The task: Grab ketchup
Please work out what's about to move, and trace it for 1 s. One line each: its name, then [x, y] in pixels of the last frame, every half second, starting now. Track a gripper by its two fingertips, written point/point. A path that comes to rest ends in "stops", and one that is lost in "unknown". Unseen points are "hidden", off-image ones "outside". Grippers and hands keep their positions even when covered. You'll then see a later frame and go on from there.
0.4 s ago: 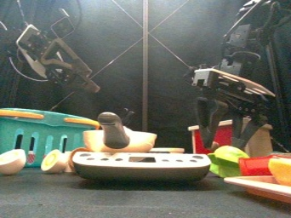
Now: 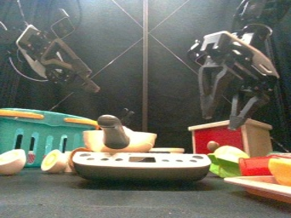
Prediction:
right gripper: [207, 118]/[232, 129] [281, 146]/[289, 150] [276, 166]/[289, 171]

